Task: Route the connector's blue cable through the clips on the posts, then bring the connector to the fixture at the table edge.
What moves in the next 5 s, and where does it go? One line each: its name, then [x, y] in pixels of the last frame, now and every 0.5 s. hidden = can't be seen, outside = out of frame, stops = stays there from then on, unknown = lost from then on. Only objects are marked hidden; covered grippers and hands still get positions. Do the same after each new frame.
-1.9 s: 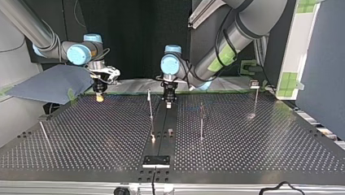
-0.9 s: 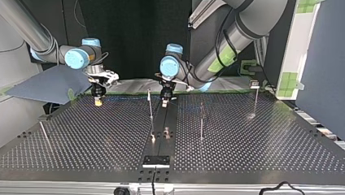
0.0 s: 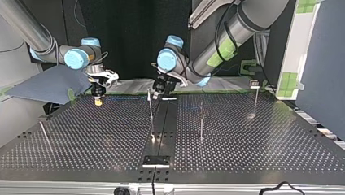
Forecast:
robot's left gripper: [157, 95] [155, 92] [152, 90] [150, 89] [149, 88] [149, 88] [151, 86] [151, 84] [157, 81] [166, 73] [179, 67]

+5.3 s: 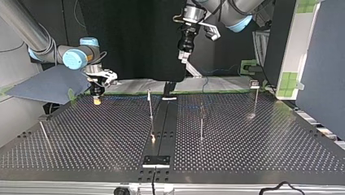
blue cable: [180, 106] [176, 103] [168, 99] [156, 92] [149, 92] [147, 93] [147, 93] [147, 94] [150, 94] stops
small cable connector: [97, 103] [89, 107] [73, 114] [52, 118] [39, 112] [35, 112] [34, 113] [34, 114] [42, 114] stops
robot's left gripper: [183, 60] [191, 47] [192, 44] [188, 46] [188, 46] [188, 47] [188, 47] stops
robot's right gripper: [99, 100] [91, 104] [76, 112] [53, 116] [42, 107] [39, 108] [35, 111] [39, 110] [45, 111] stops

